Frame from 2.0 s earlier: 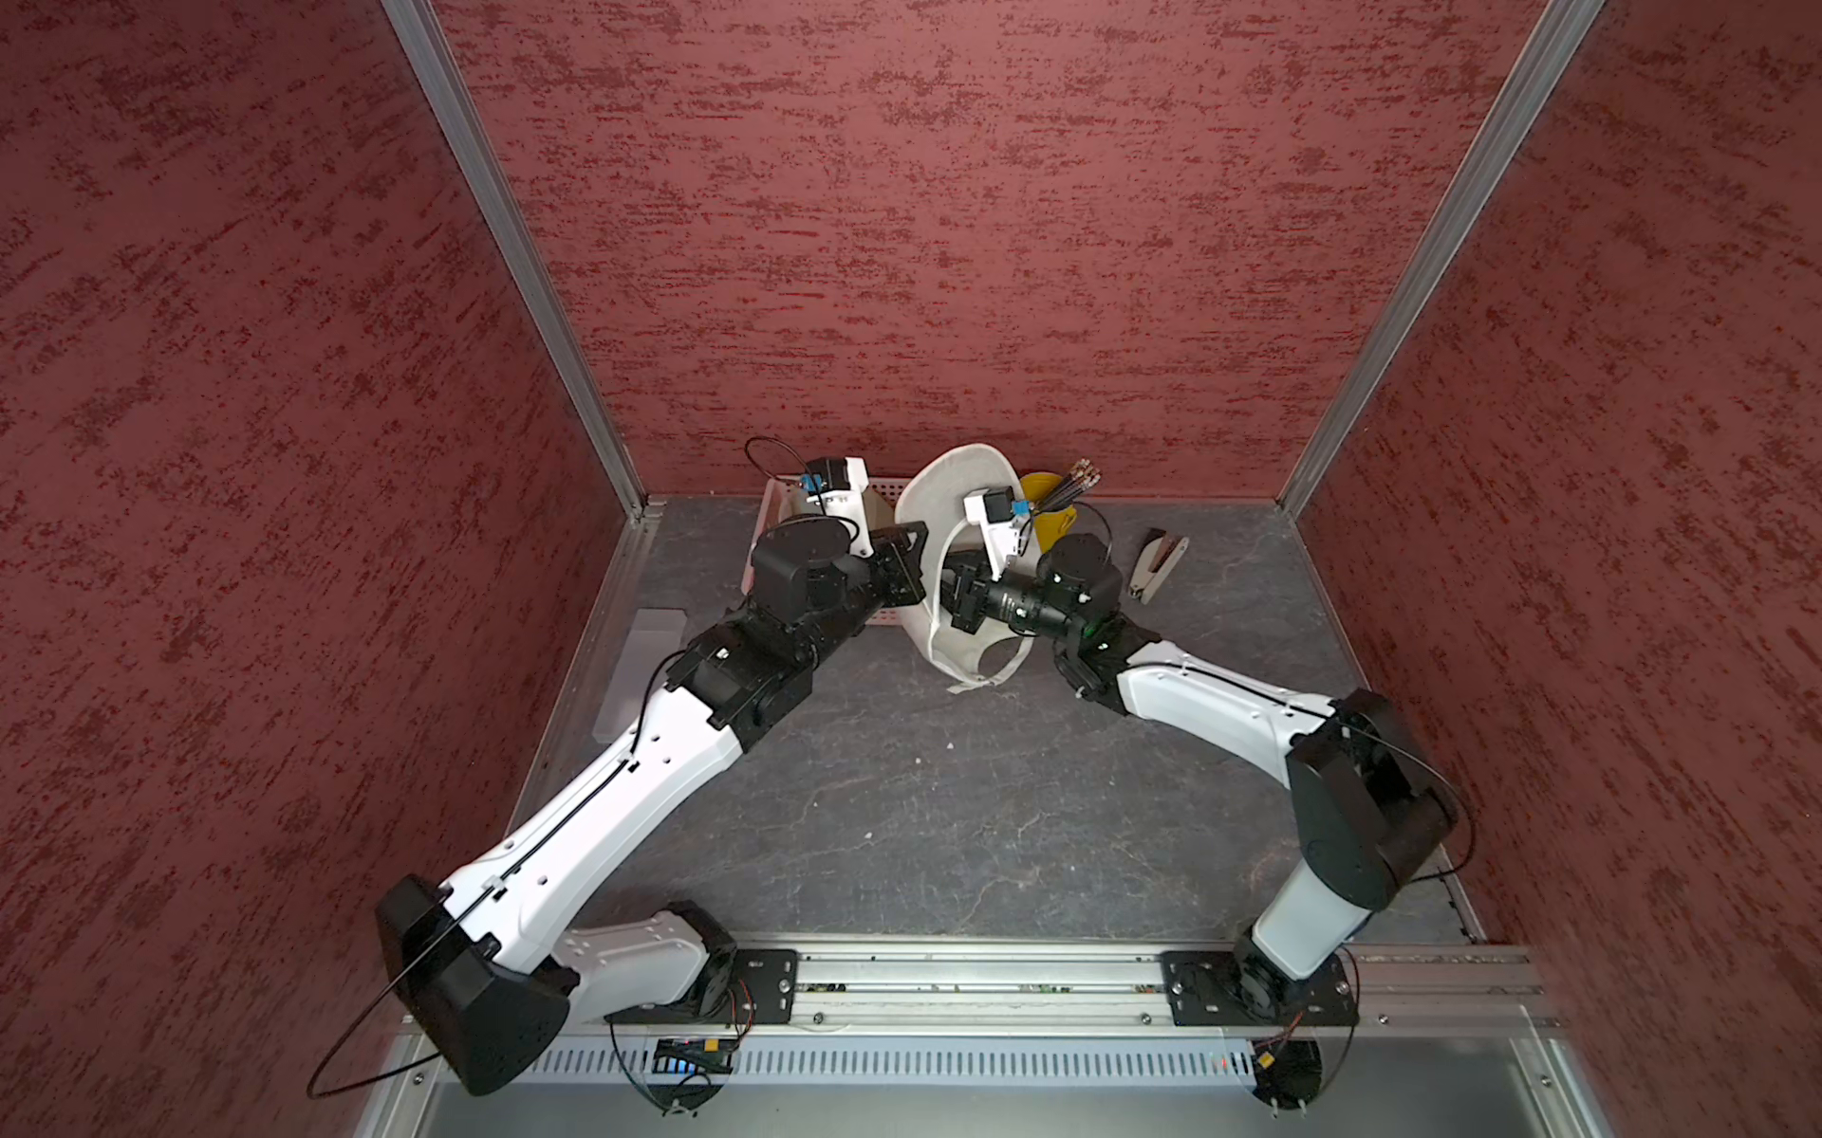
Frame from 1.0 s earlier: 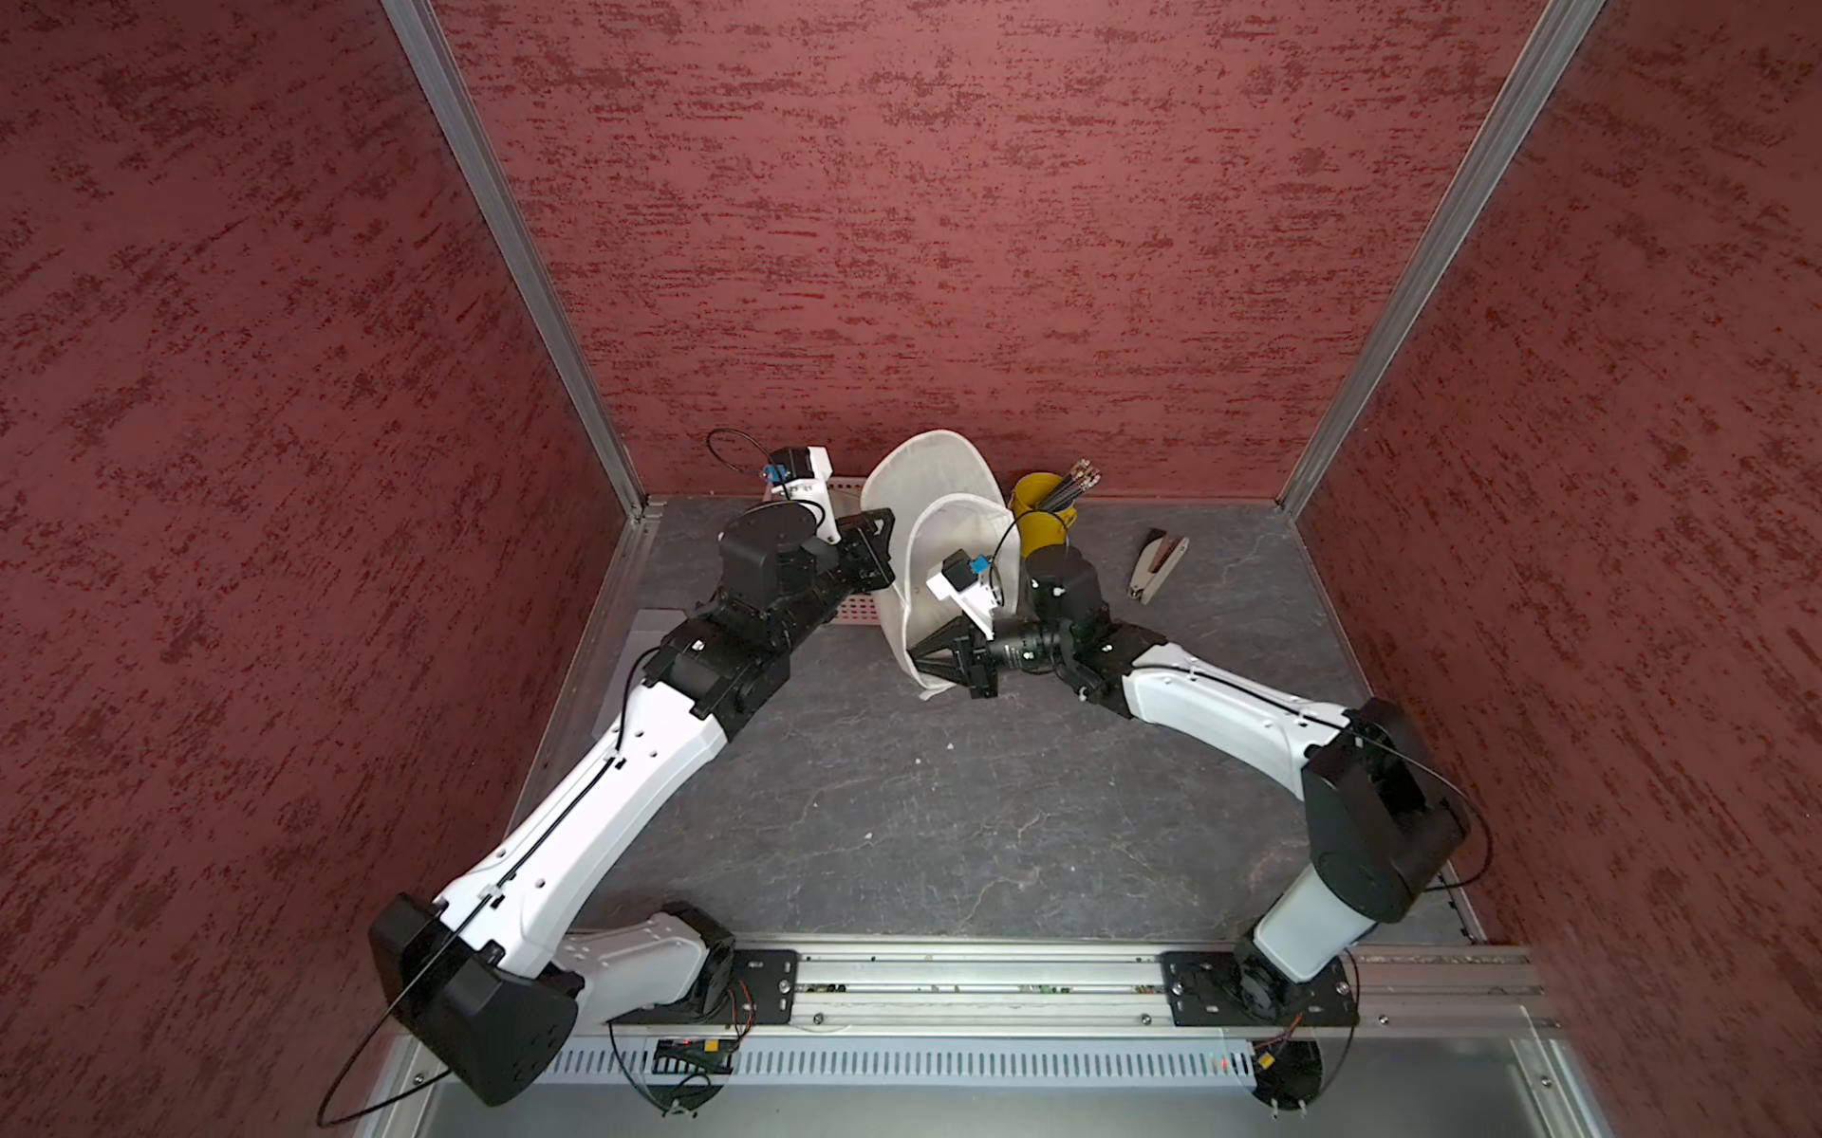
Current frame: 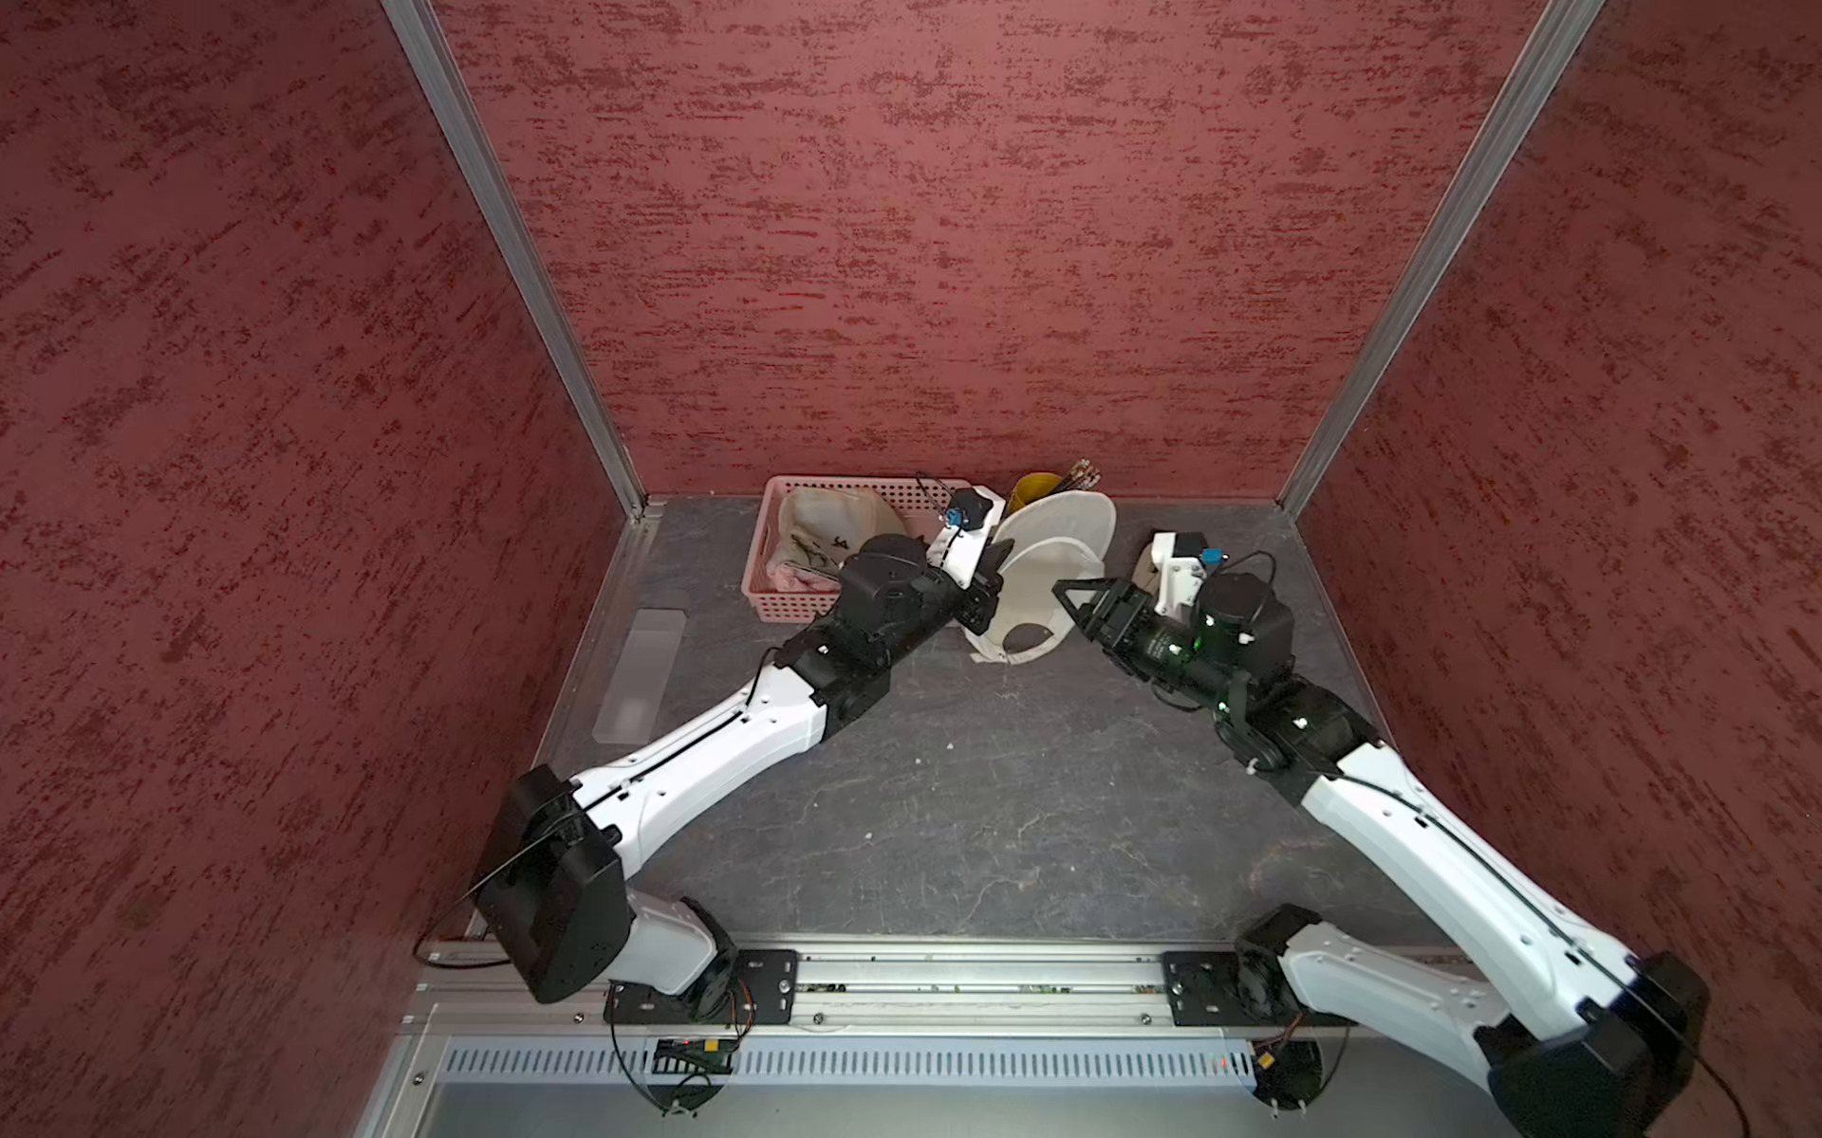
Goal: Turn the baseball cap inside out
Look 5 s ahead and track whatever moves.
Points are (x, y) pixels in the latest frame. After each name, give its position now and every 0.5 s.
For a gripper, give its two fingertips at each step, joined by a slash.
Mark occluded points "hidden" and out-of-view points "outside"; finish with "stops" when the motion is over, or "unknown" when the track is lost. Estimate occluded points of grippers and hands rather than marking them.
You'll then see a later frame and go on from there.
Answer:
white Colorado baseball cap: (1042, 572) (1085, 572) (1070, 572) (1076, 578) (1076, 566) (1073, 560) (1064, 567) (1060, 573) (1049, 579) (1046, 588) (1055, 613)
robot's left gripper: (1007, 541)/(1010, 542) (1054, 556)/(1056, 558) (1067, 574)/(1069, 577) (1092, 604)/(1094, 607) (1098, 598)/(1100, 601) (1094, 599)/(1101, 612) (1052, 585)/(1102, 654) (951, 569)/(1016, 605) (936, 586)/(1001, 615) stops
robot's right gripper: (1054, 587)/(1078, 610) (1119, 579)/(1131, 622) (1132, 547)/(1141, 597) (1140, 546)/(1147, 592) (1139, 563)/(1142, 586) (1134, 582)/(1135, 585) (1118, 587)/(1118, 589) (1109, 600)/(1110, 602) (1099, 596)/(1099, 598) (1093, 612)/(1093, 614) (1107, 625)/(1108, 648)

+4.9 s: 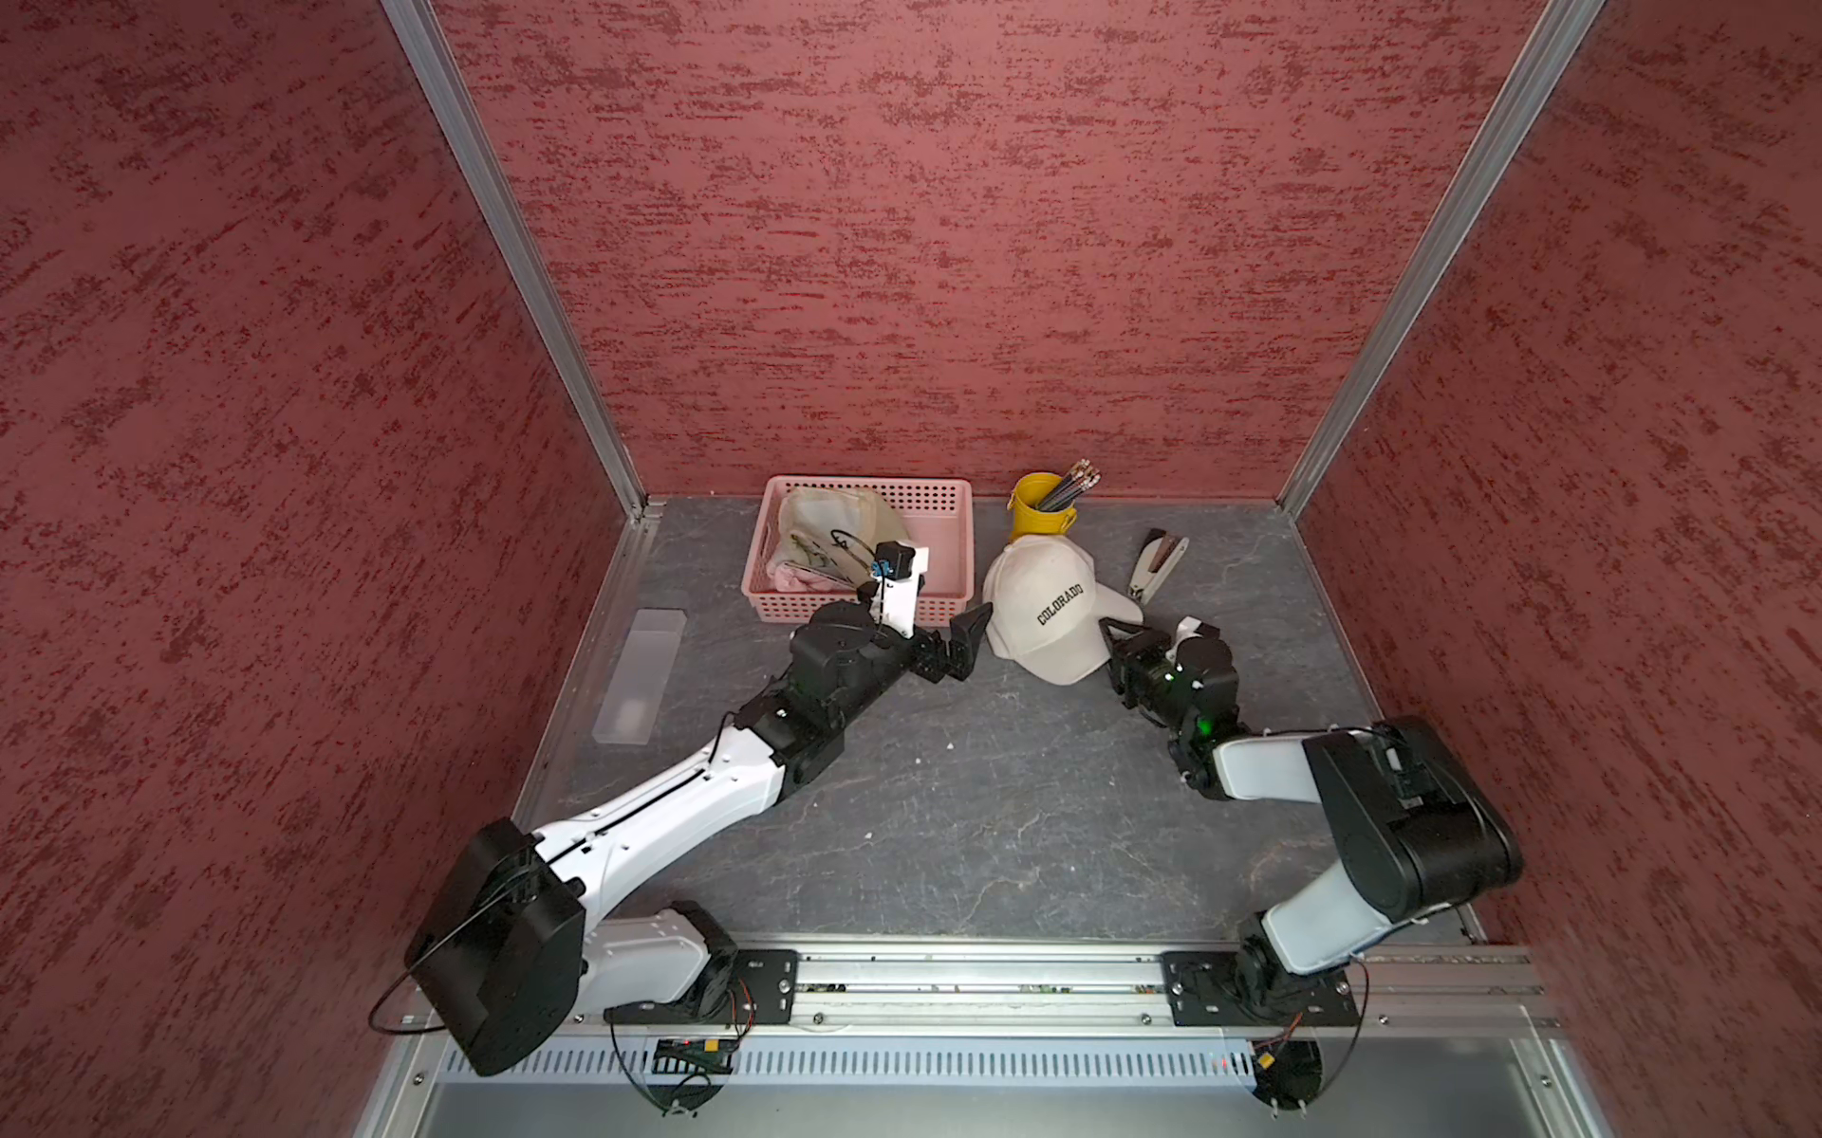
tan baseball cap with black logo: (848, 538) (848, 538) (848, 538) (848, 538) (852, 534) (887, 495) (939, 549) (977, 644) (995, 661) stops
robot's left gripper: (925, 580)/(990, 607) (921, 578)/(986, 607) (848, 546)/(918, 546) (808, 583)/(858, 559) (845, 568)/(862, 558) (877, 533)/(880, 532) (928, 584)/(930, 586) (926, 673)/(927, 677) (937, 667)/(937, 670) (941, 651)/(940, 654) (944, 647)/(943, 650)
robot's right gripper: (1104, 620)/(1104, 636) (1130, 656)/(1139, 692) (1153, 663)/(1174, 701) (1082, 573)/(1121, 593) (1058, 592)/(1098, 606) (1042, 586)/(1085, 589) (1041, 549)/(1086, 545) (1044, 550)/(1089, 546) (987, 570)/(1027, 559) (975, 611)/(1012, 600) (977, 635)/(1003, 629)

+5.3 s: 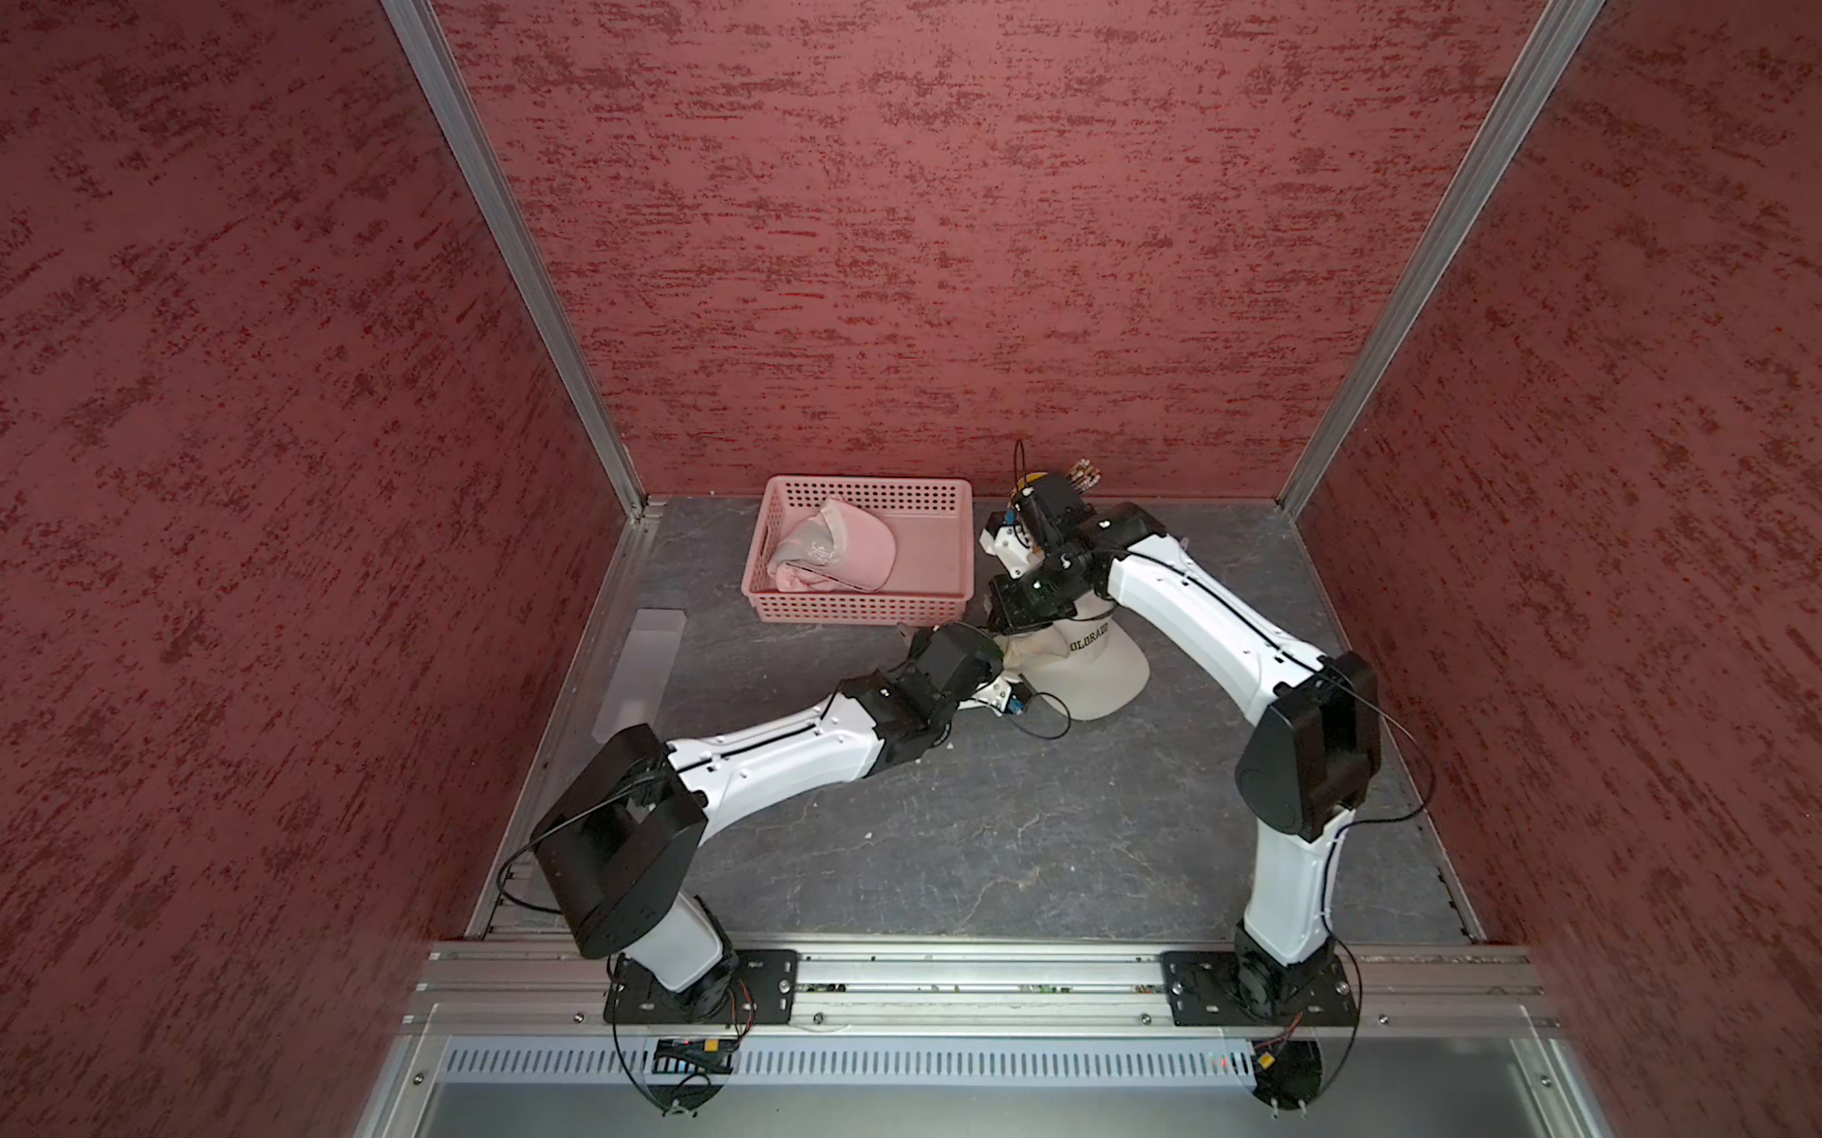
tan baseball cap with black logo: (996, 654) (1000, 619) (1004, 583) (1002, 578) (988, 583) (996, 617) (976, 593) (971, 605) (970, 630) stops
robot's left gripper: (941, 643)/(940, 647) (934, 627)/(942, 662) (923, 611)/(962, 660) (911, 597)/(952, 643) (925, 589)/(953, 621) (956, 623)/(959, 626) (945, 613)/(947, 617) (961, 631)/(961, 634) (963, 661)/(962, 663) stops
robot's right gripper: (993, 625)/(995, 625) (1006, 513)/(1008, 514) (1005, 486)/(1006, 488) (991, 485)/(992, 487) (978, 493)/(979, 495) (979, 514)/(980, 515) (1020, 555)/(1021, 556) (1038, 607)/(1066, 617) (1023, 559)/(1063, 549) (981, 620)/(1021, 595) (1054, 606)/(1059, 605)

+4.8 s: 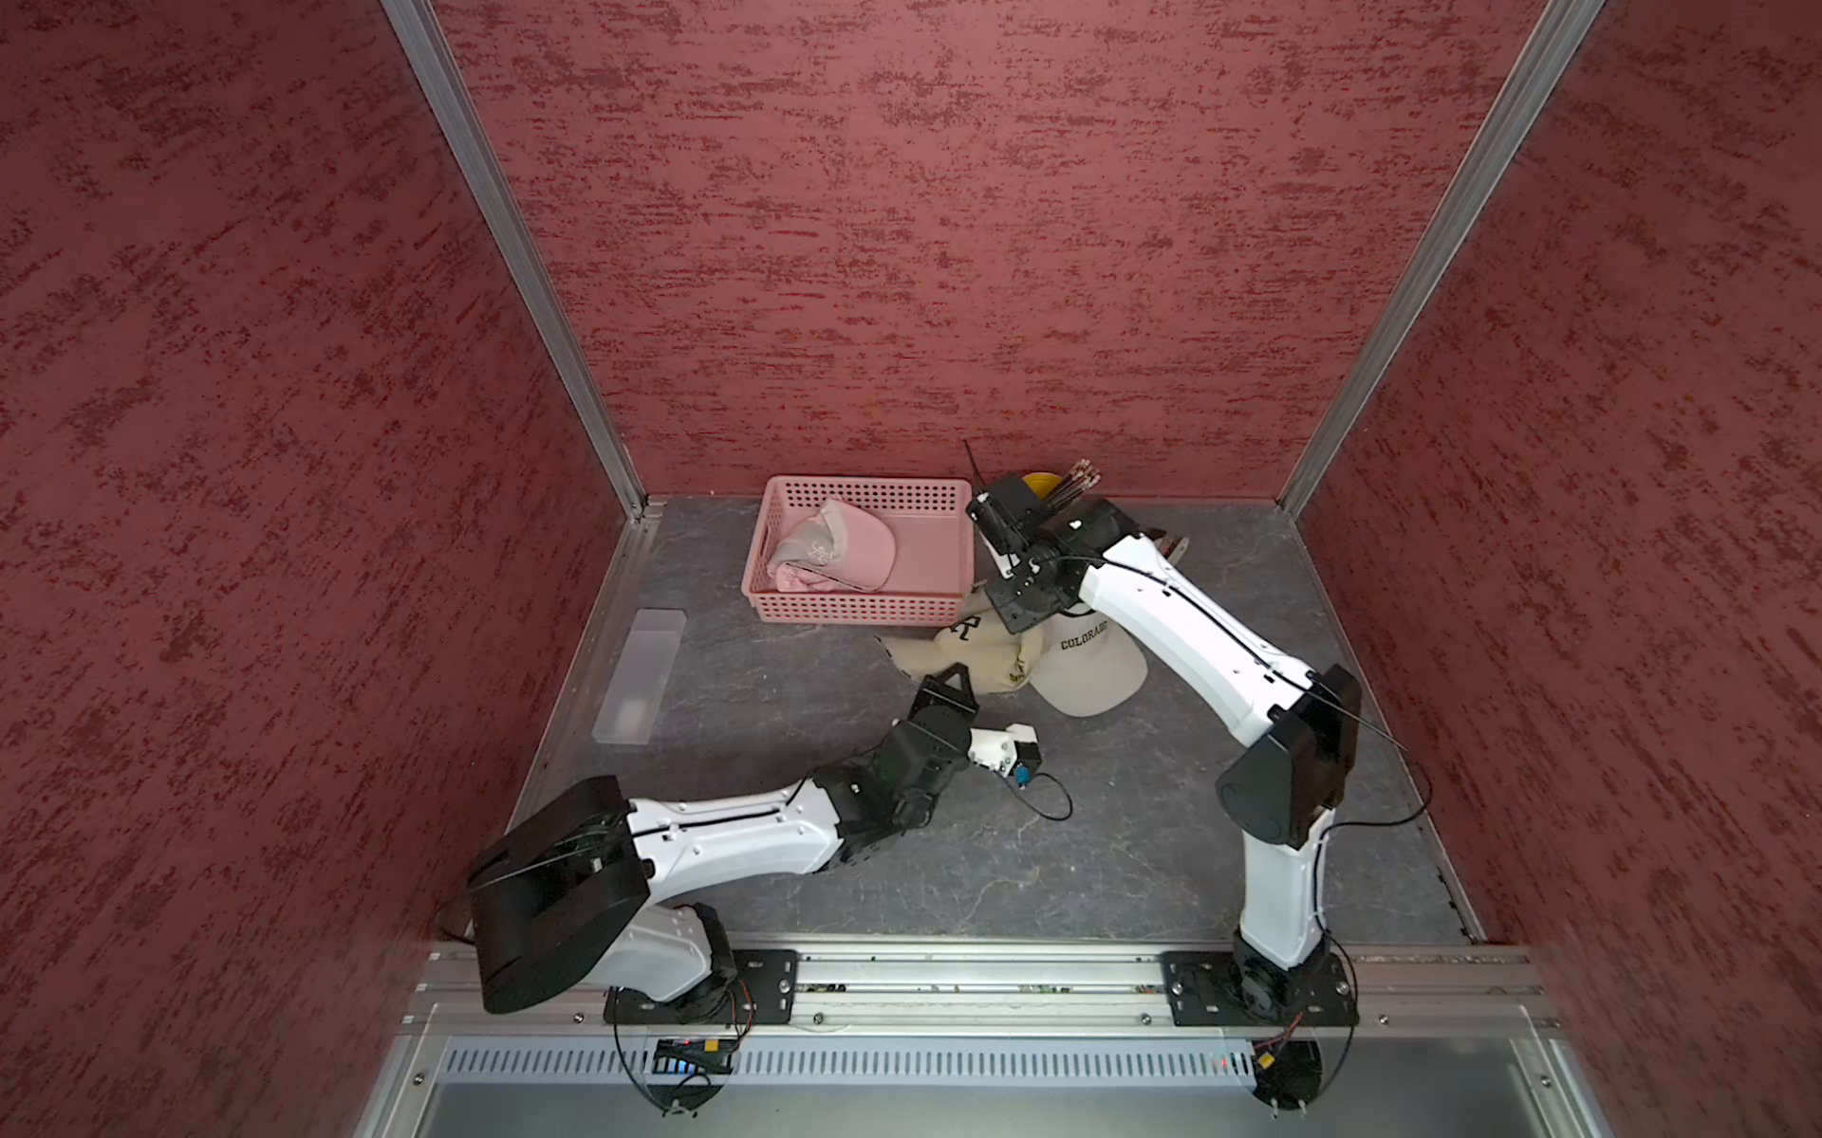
tan baseball cap with black logo: (968, 643) (970, 628) (976, 663) (984, 690) (990, 699) (979, 673) (981, 615) (971, 619) (951, 660) (947, 655) (946, 642)
robot's left gripper: (964, 669)/(963, 671) (948, 648)/(948, 650) (950, 677)/(949, 679) (961, 707)/(960, 709) (973, 711)/(971, 713) (963, 694)/(962, 696) (914, 594)/(915, 597) (899, 629)/(901, 633) (900, 641)/(901, 645) (911, 640)/(912, 644) (903, 626)/(904, 629)
robot's right gripper: (1024, 605)/(1035, 599) (1068, 630)/(1074, 631) (1036, 622)/(1063, 626) (1028, 641)/(1062, 633) (1025, 662)/(1050, 651) (1055, 649)/(1058, 649) (1050, 614)/(1058, 618) (1055, 558)/(1079, 562) (1025, 613)/(1044, 588) (1012, 647)/(1026, 611) (1009, 617)/(1011, 614)

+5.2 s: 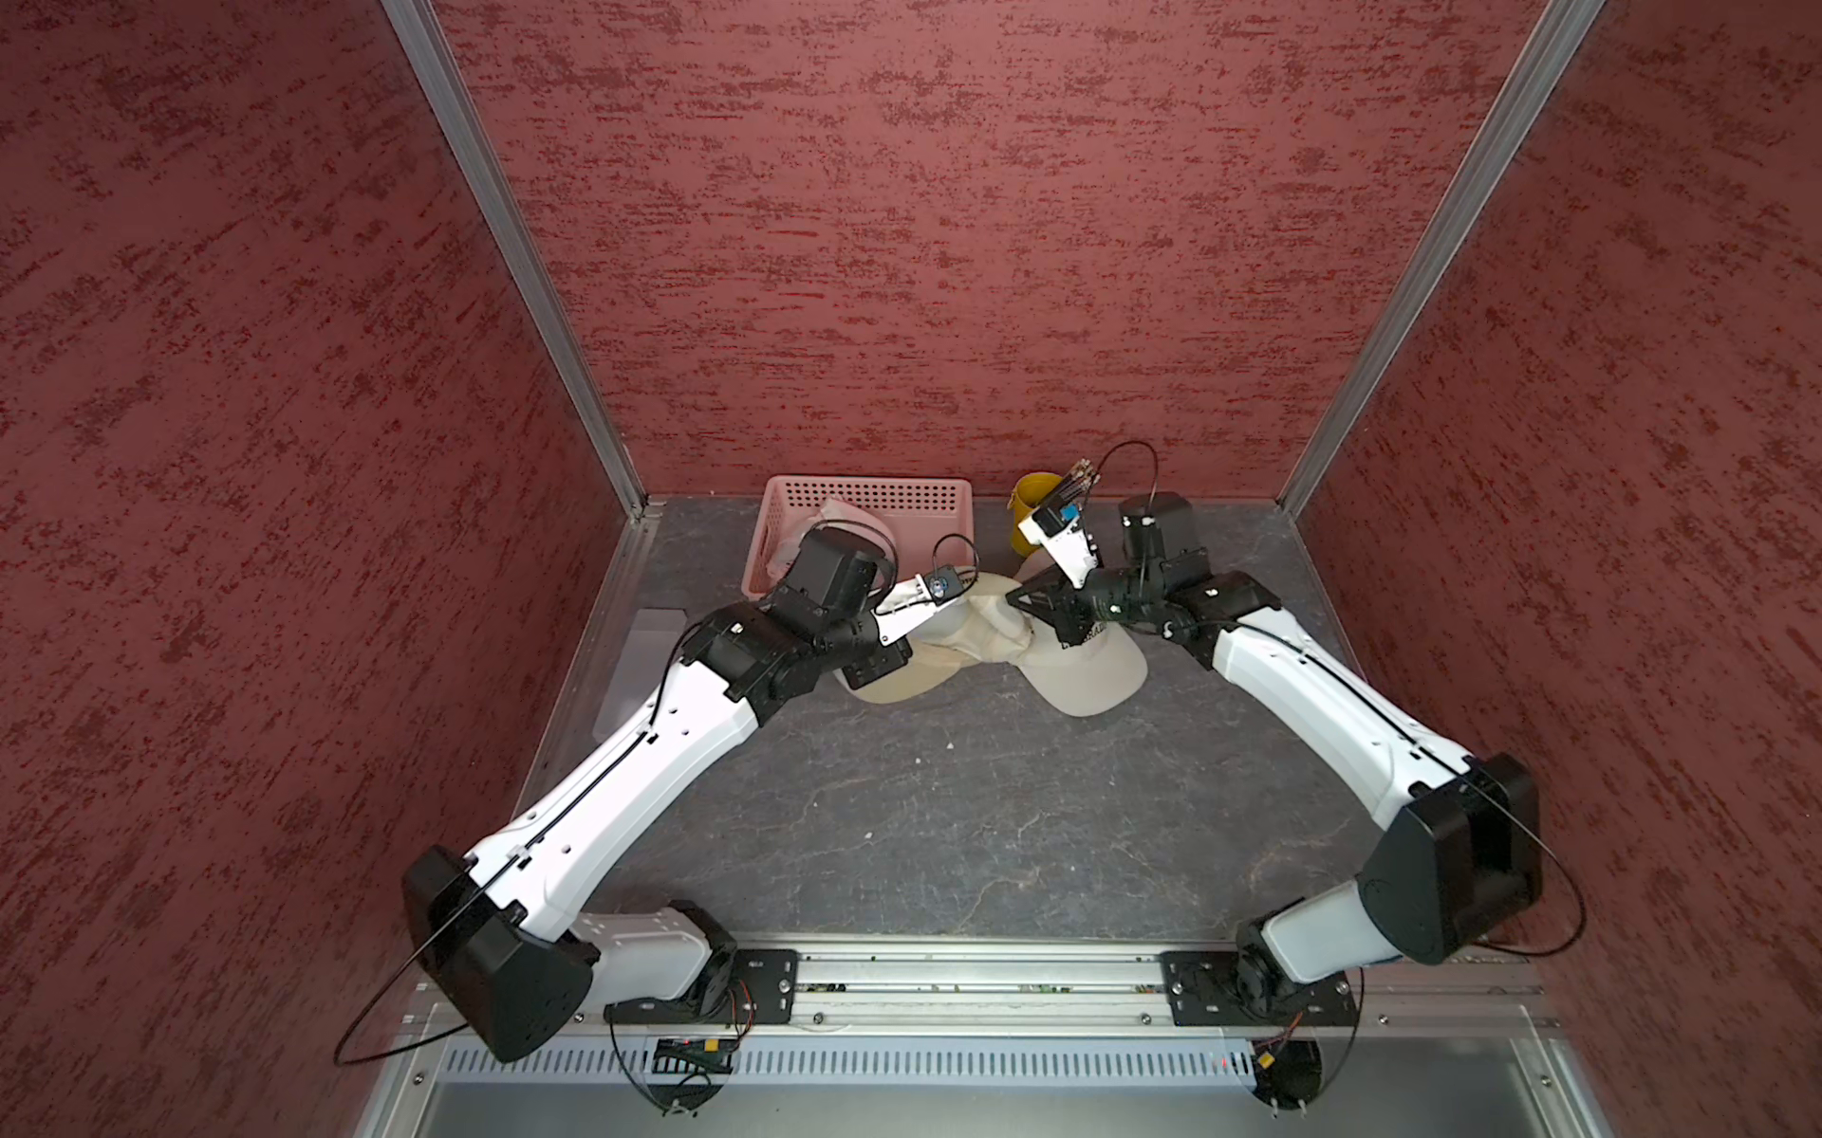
tan baseball cap with black logo: (945, 637) (944, 612) (930, 613) (937, 615) (951, 608) (955, 595) (965, 587) (967, 578) (966, 578) (959, 611) (955, 672)
robot's left gripper: (898, 618)/(899, 621) (903, 594)/(905, 597) (875, 618)/(878, 619) (883, 619)/(886, 621) (887, 612)/(890, 615) (883, 598)/(884, 600) (891, 589)/(893, 591) (895, 580)/(897, 583) (893, 563)/(895, 565) (900, 598)/(902, 600) (912, 677)/(915, 678)
robot's right gripper: (1011, 597)/(1013, 595) (1033, 555)/(1047, 553) (1035, 519)/(1072, 517) (1035, 548)/(1054, 548) (1066, 569)/(1068, 566) (1083, 573)/(1080, 566) (1083, 554)/(1074, 551) (1088, 553)/(1077, 547) (1067, 520)/(1069, 519) (1040, 598)/(1053, 596) (1018, 633)/(1046, 627)

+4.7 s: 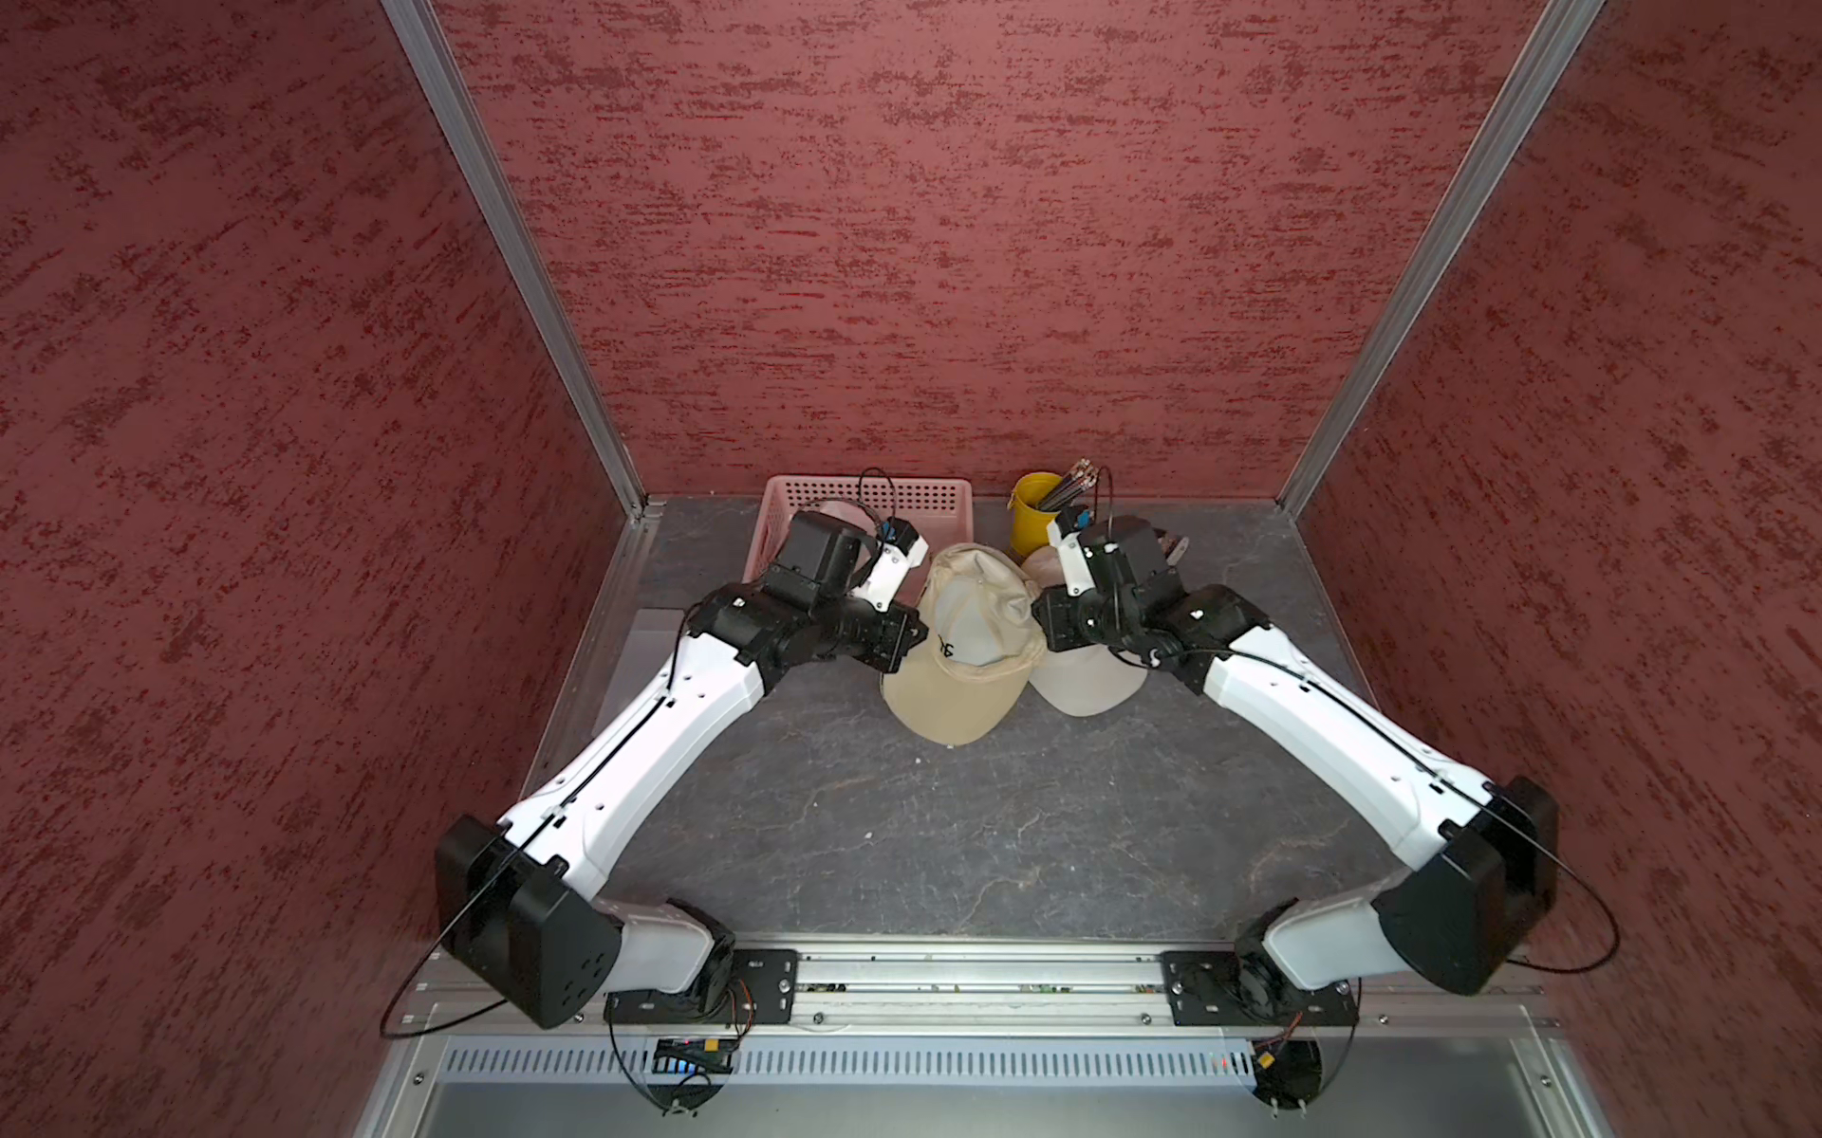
tan baseball cap with black logo: (965, 643) (948, 691) (962, 728) (957, 728) (958, 727) (962, 713) (969, 680) (932, 633) (920, 608) (934, 603) (948, 597)
robot's left gripper: (921, 631)/(924, 633) (907, 673)/(910, 674) (921, 695)/(923, 697) (920, 692)/(922, 695) (923, 693)/(924, 695) (918, 677)/(919, 680) (925, 654)/(927, 656) (858, 608)/(861, 608) (853, 589)/(856, 590) (868, 577)/(871, 578) (875, 590)/(878, 591)
robot's right gripper: (1033, 611)/(1051, 607) (1012, 654)/(1050, 645) (1019, 672)/(1042, 642) (1031, 683)/(1043, 649) (1020, 700)/(1027, 673) (1025, 662)/(1027, 659) (1020, 578)/(1025, 577) (954, 591)/(993, 578) (1045, 566)/(1082, 564) (1015, 587)/(1038, 583) (1042, 559)/(1044, 559)

